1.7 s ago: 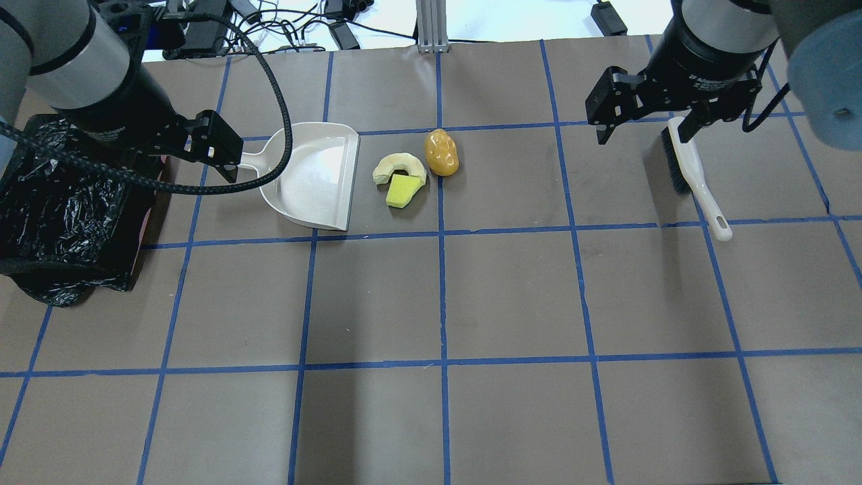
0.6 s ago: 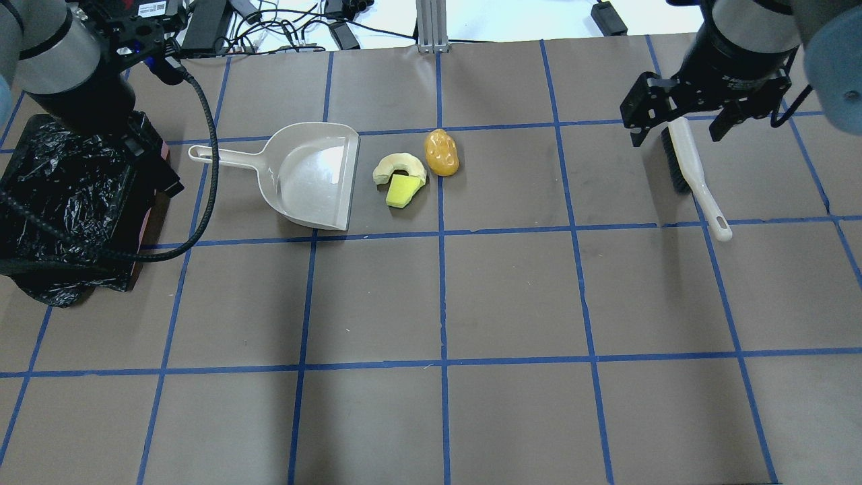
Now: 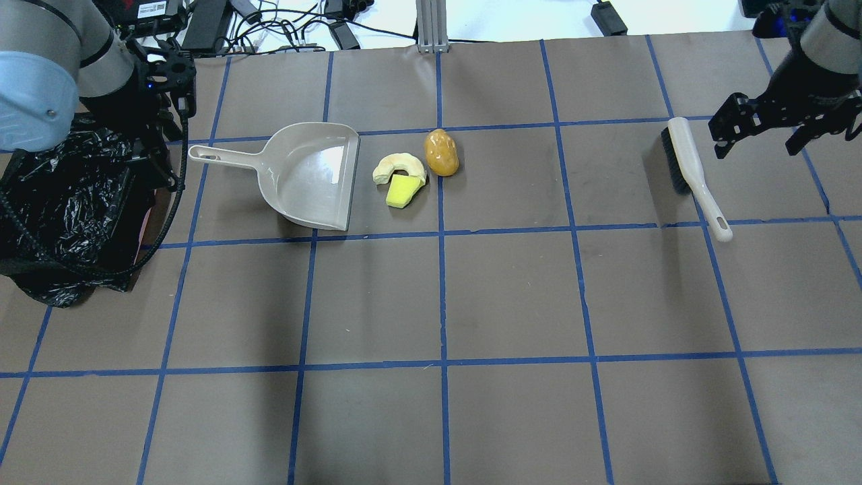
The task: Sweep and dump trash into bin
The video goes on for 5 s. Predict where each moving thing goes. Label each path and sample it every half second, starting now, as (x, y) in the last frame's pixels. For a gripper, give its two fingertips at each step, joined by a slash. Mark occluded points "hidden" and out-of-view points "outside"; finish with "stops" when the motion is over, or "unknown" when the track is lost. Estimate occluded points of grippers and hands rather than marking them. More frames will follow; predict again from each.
white hand brush with black bristles: (692, 172) (692, 172) (692, 172) (692, 172) (692, 172) (692, 172) (692, 172) (690, 170) (673, 158) (614, 147) (552, 161)
robot's left gripper: (179, 143)/(181, 189) (190, 151)/(183, 193) (200, 140)/(194, 180) (220, 138)/(215, 176) (227, 138)/(221, 176) (229, 143)/(223, 181) (229, 148)/(223, 185) (231, 152)/(224, 189) (232, 159)/(227, 185) (231, 164)/(229, 178) (231, 164)/(229, 177)
robot's right gripper: (718, 153)/(785, 151) (726, 183)/(784, 181) (713, 202)/(766, 199) (700, 215)/(749, 213) (696, 219)/(740, 218) (699, 222)/(731, 221) (699, 223)/(729, 223) (701, 220)/(715, 220) (688, 205)/(702, 205) (616, 194)/(631, 195) (550, 208)/(565, 209)

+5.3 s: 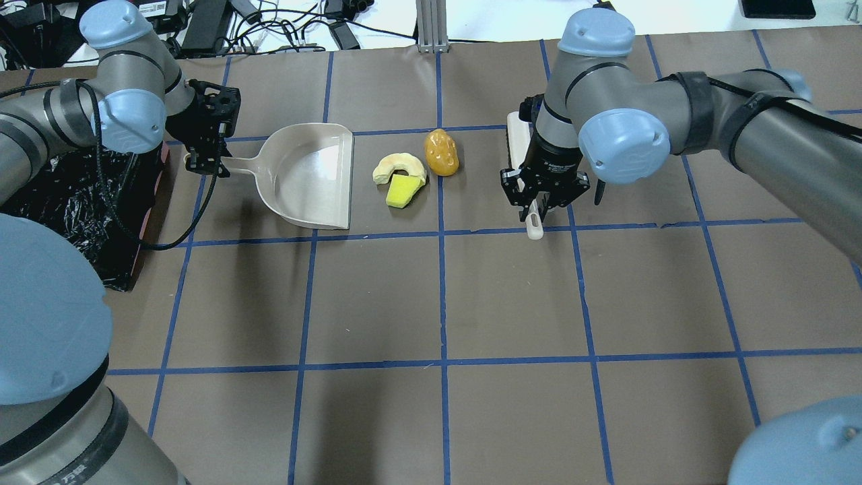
white hand brush with black bristles: (523, 171) (488, 179) (468, 187) (444, 190) (414, 193) (377, 198) (346, 205) (317, 210) (301, 205) (318, 181) (378, 146)
orange-brown toy potato: (442, 152) (442, 152) (439, 152) (431, 151) (404, 152) (369, 154) hidden hidden (321, 148) hidden (326, 151)
pale curved food piece: (399, 167) (399, 167) (397, 167) (393, 167) (367, 170) (334, 172) (313, 179) (299, 183) hidden (294, 187) (296, 184)
yellow sponge piece: (403, 190) (403, 190) (401, 191) (398, 193) (378, 200) (357, 201) (322, 203) (299, 205) hidden (294, 207) (296, 207)
robot's right gripper: (523, 218)/(537, 219) (486, 225)/(500, 227) (465, 235)/(479, 237) (440, 236)/(454, 238) (408, 241)/(422, 243) (370, 245)/(384, 248) (335, 247)/(348, 250) (302, 257)/(316, 260) (283, 251)/(297, 255) (301, 231)/(315, 236) (367, 200)/(381, 205)

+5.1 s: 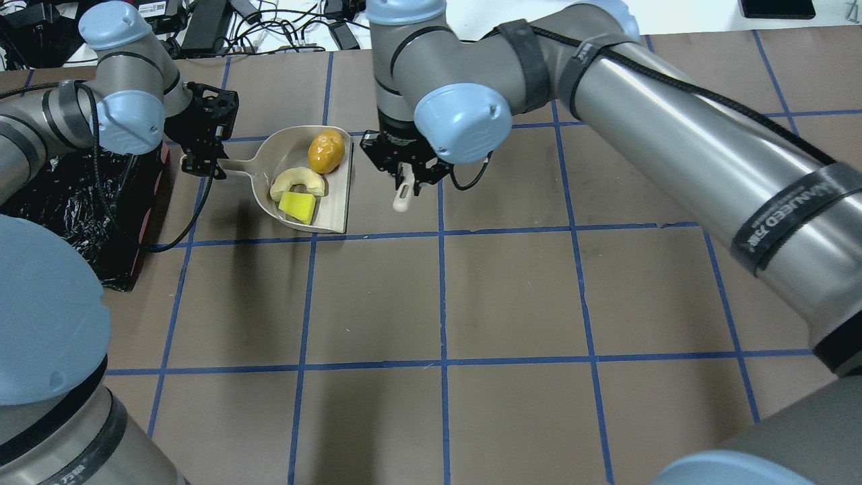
white dustpan: (292, 176) (283, 164) (263, 148) (236, 119) (158, 114) (73, 127) (26, 148) (4, 167) (7, 199) (5, 216) (4, 221)
white hand brush with black bristles: (405, 133) (509, 110) (612, 117) (678, 144) (685, 155) (696, 160) (700, 165) (695, 169) (692, 171) stops
orange-brown toy potato: (326, 151) (314, 136) (293, 118) (261, 85) (180, 76) (83, 92) (24, 117) (8, 130) (0, 171) hidden hidden
pale curved food piece: (298, 182) (289, 170) (269, 156) (240, 130) (166, 124) (81, 139) (33, 159) (5, 177) (0, 211) hidden hidden
yellow sponge piece: (298, 206) (289, 195) (272, 180) (244, 153) (172, 146) (91, 159) (42, 178) (11, 199) hidden hidden hidden
robot's left gripper: (226, 166)/(223, 179) (217, 162)/(214, 175) (194, 151)/(192, 165) (156, 127)/(154, 142) (70, 130)/(70, 145) outside outside outside outside outside outside
robot's right gripper: (400, 187)/(415, 192) (510, 156)/(525, 159) (612, 166)/(627, 167) (683, 193)/(698, 194) (691, 204)/(706, 204) (706, 208)/(721, 209) (711, 212)/(726, 212) (709, 216)/(723, 216) (708, 217)/(722, 217) (707, 217)/(722, 217) (700, 210)/(752, 209)

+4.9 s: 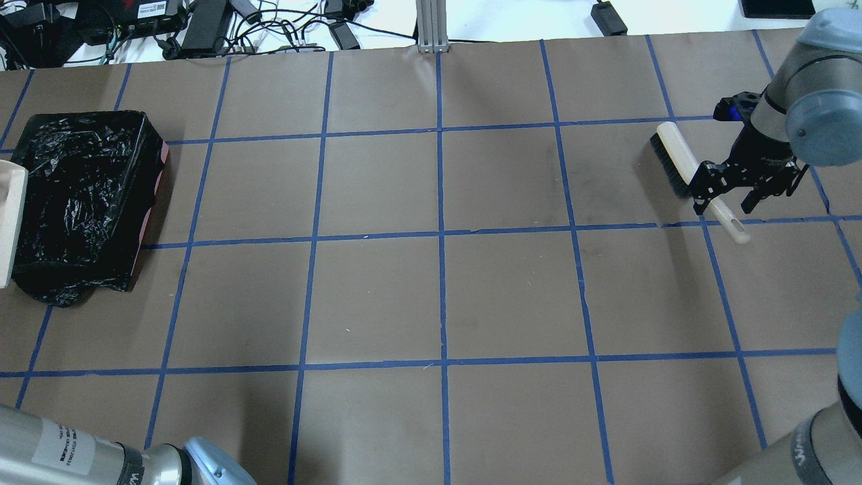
white dustpan: (4, 221) (5, 221) (5, 215) (5, 208) (5, 201) (7, 186) (8, 182) (8, 180) (8, 163) (44, 136) (139, 119)
orange-brown toy potato: hidden (4, 190) (4, 185) (4, 179) (4, 173) (11, 160) (106, 184) (113, 187) (113, 187) hidden (113, 187)
pale curved food piece: hidden hidden hidden hidden hidden (1, 197) (38, 195) (93, 224) stops
yellow sponge piece: hidden hidden hidden hidden hidden hidden (32, 222) (88, 245) stops
robot's left gripper: outside outside outside outside outside outside outside outside outside outside (50, 94)/(44, 111)
robot's right gripper: (699, 212)/(741, 211) (714, 197)/(768, 193) (728, 147)/(791, 140) (664, 114)/(729, 95) (591, 125)/(658, 119) (560, 129)/(626, 127) stops

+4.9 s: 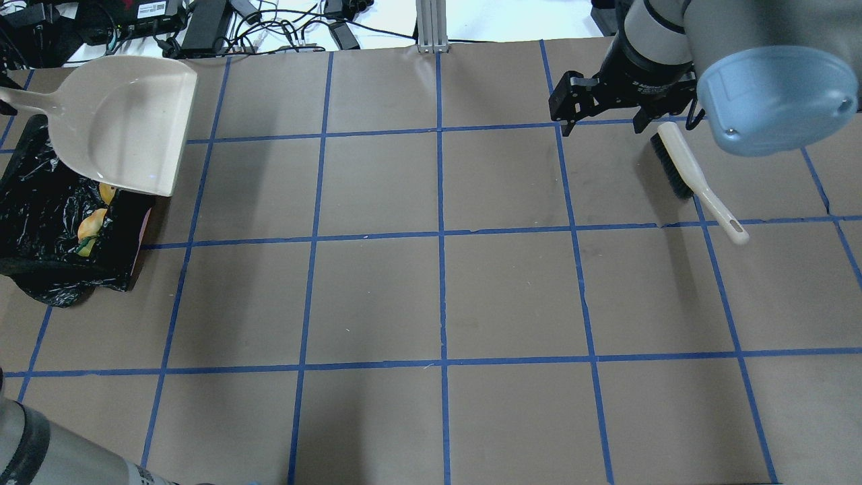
white dustpan: (114, 121) (202, 118) (266, 141) (281, 153) (295, 166) (303, 176) (307, 184) stops
robot's left gripper: (19, 97)/(11, 114) (124, 106)/(119, 122) (191, 133)/(187, 147) (216, 158)/(213, 171) (228, 162)/(224, 175) (239, 166)/(235, 179) (242, 168)/(237, 184) (233, 149)/(225, 178) (222, 130)/(219, 161) (218, 130)/(234, 160) (185, 150)/(230, 164)

